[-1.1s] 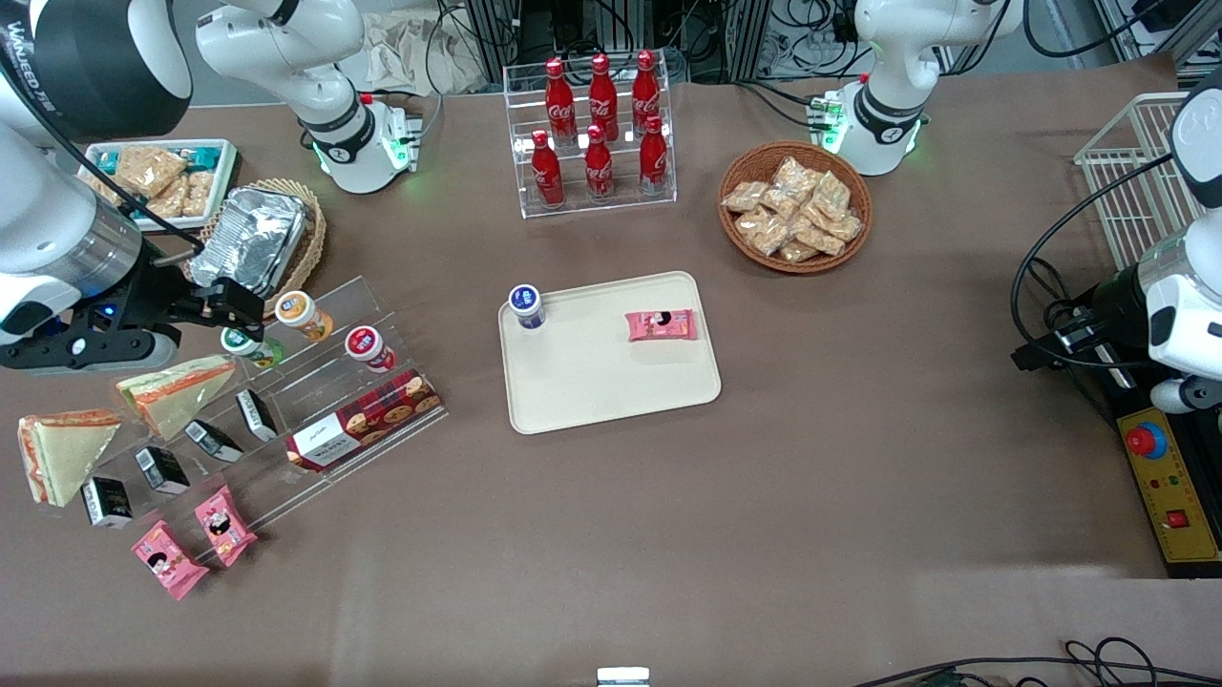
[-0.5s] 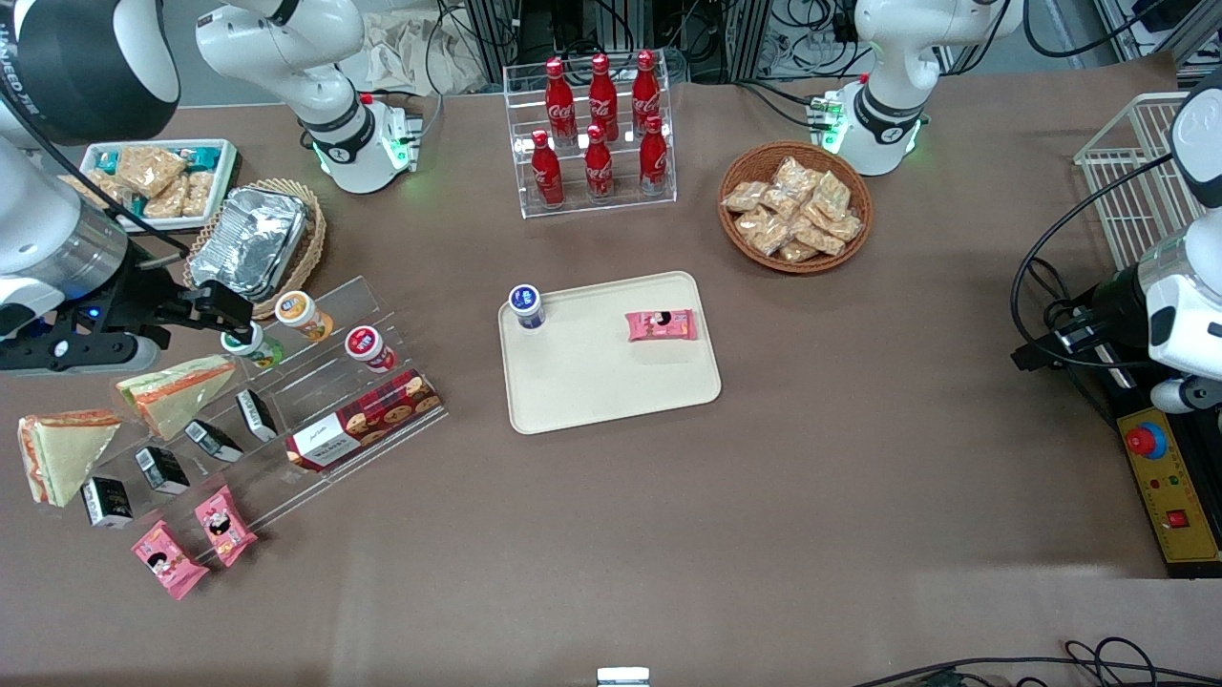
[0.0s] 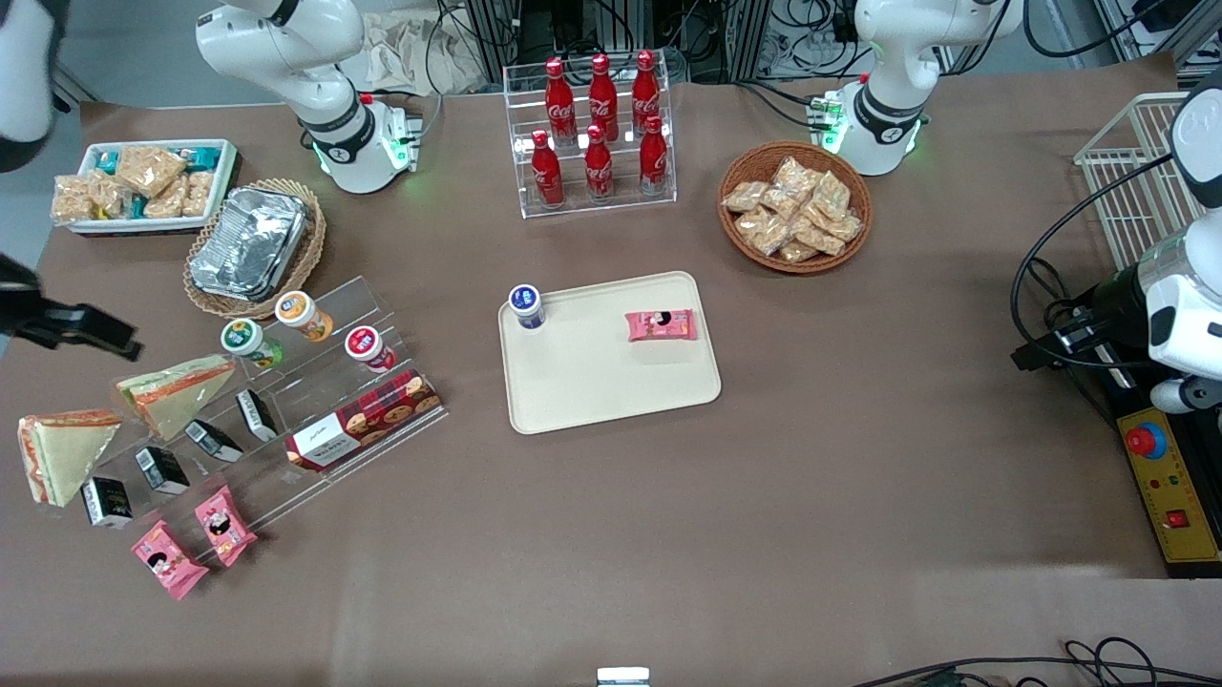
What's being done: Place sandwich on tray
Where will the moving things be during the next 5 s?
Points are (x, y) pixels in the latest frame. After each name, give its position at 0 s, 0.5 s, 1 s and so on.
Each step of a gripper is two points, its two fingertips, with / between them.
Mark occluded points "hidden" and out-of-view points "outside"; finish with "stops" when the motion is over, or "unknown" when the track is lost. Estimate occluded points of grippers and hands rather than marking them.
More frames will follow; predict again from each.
wrapped triangular sandwich: (63, 452) (63, 452) (63, 452) (63, 452) (61, 453) (60, 454) (43, 445) (37, 426) (143, 416) (333, 407) (493, 401)
gripper: (65, 342)/(138, 354) outside/(15, 377) outside/(9, 423) outside/(40, 438) (25, 418)/(75, 435) (46, 427)/(75, 437) (36, 433)/(55, 438) outside/(10, 402) (145, 395)/(156, 402) (356, 377)/(363, 387) (519, 389)/(523, 400)

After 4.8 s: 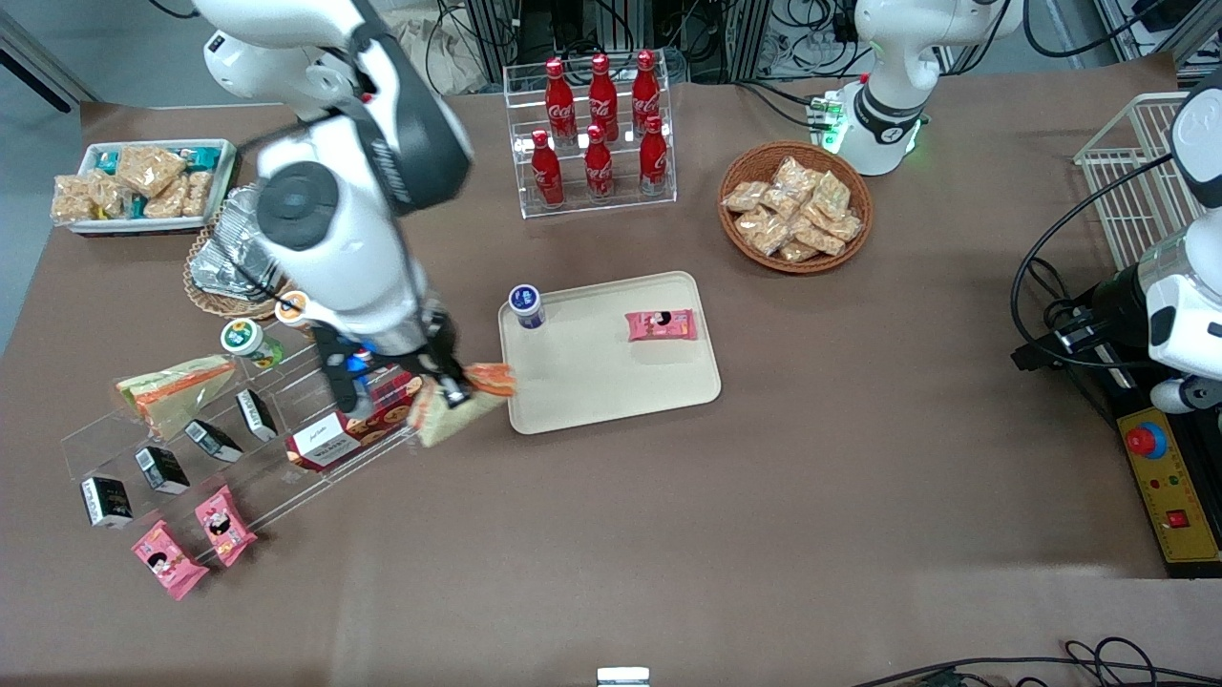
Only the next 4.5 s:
wrapped triangular sandwich: (458, 401) (561, 401) (587, 385) (598, 383) (595, 393) (582, 398) stops
gripper: (465, 383)/(470, 395) (575, 384)/(579, 395) (610, 368)/(614, 377) (618, 368)/(621, 378) (611, 381)/(614, 390) (592, 392)/(600, 417) (581, 377)/(601, 423) (521, 326)/(560, 367) (334, 293)/(398, 309) (177, 327)/(254, 326)

